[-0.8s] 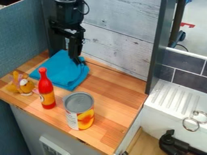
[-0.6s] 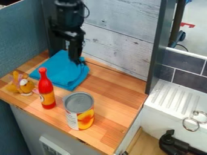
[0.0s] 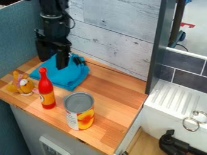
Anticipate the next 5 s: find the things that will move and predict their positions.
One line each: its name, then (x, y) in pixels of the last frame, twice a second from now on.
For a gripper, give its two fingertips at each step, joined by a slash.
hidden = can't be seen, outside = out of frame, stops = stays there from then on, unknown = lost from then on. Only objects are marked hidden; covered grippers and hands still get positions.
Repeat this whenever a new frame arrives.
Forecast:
red bottle with orange label: (46, 90) (46, 90) (46, 90) (46, 90) (45, 90) (67, 86) (89, 81) (111, 76) (117, 78) (117, 83) (115, 83)
black robot gripper: (44, 61)/(61, 68) (34, 64)/(52, 71) (32, 69)/(49, 74) (29, 72)/(47, 77) (34, 78)/(43, 81) (56, 74)/(65, 76) (79, 69)/(86, 72) (101, 64)/(108, 68) (108, 67)/(115, 70) (110, 71)/(117, 75) (108, 70)/(117, 76)

